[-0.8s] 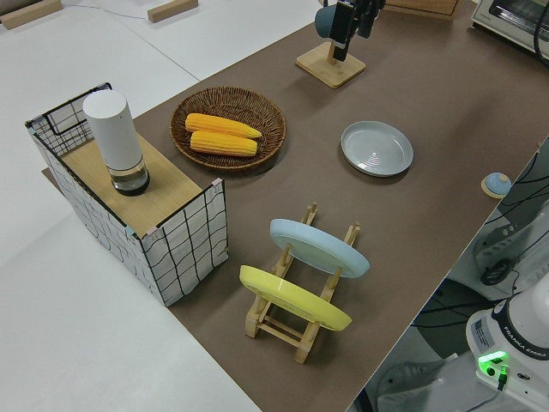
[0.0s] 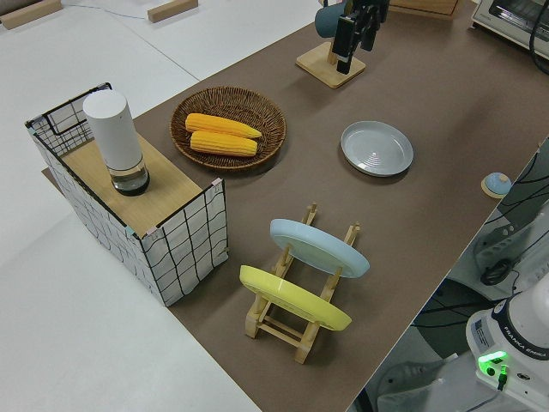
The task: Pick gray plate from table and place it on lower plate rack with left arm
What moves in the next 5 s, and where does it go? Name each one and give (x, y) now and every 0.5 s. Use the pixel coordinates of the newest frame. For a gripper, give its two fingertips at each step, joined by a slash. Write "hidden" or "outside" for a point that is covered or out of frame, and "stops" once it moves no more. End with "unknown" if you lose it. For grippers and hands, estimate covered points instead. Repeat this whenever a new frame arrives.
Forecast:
gray plate: (377, 148) (377, 148) (377, 148) (377, 148) (377, 148) (376, 149) (366, 150) (355, 151) (346, 156) (343, 172) (340, 188)
black robot gripper: (342, 72)/(366, 49) (347, 105)/(369, 81) (351, 138)/(371, 114) (355, 166)/(372, 142) (358, 183)/(370, 163) (363, 173)/(365, 168) (354, 167)/(356, 162) (344, 161)/(347, 156) (337, 158)/(339, 153) (336, 166)/(339, 162) (336, 174)/(338, 170)

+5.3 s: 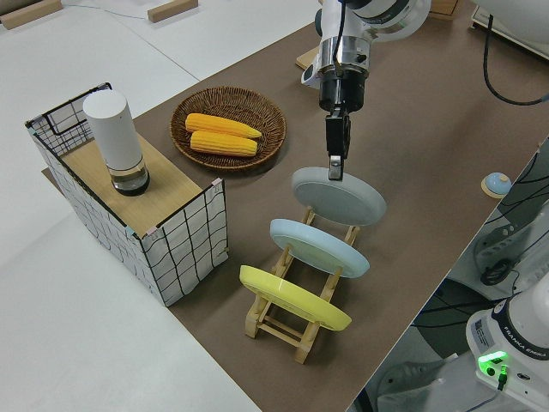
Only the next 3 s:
gray plate: (339, 197) (338, 204) (338, 210) stops
black robot gripper: (335, 179)/(337, 174) (335, 181)/(339, 179) (337, 178)/(341, 176) (346, 132)/(354, 124) (354, 87)/(367, 73) (353, 66)/(369, 48) (347, 56)/(367, 34)

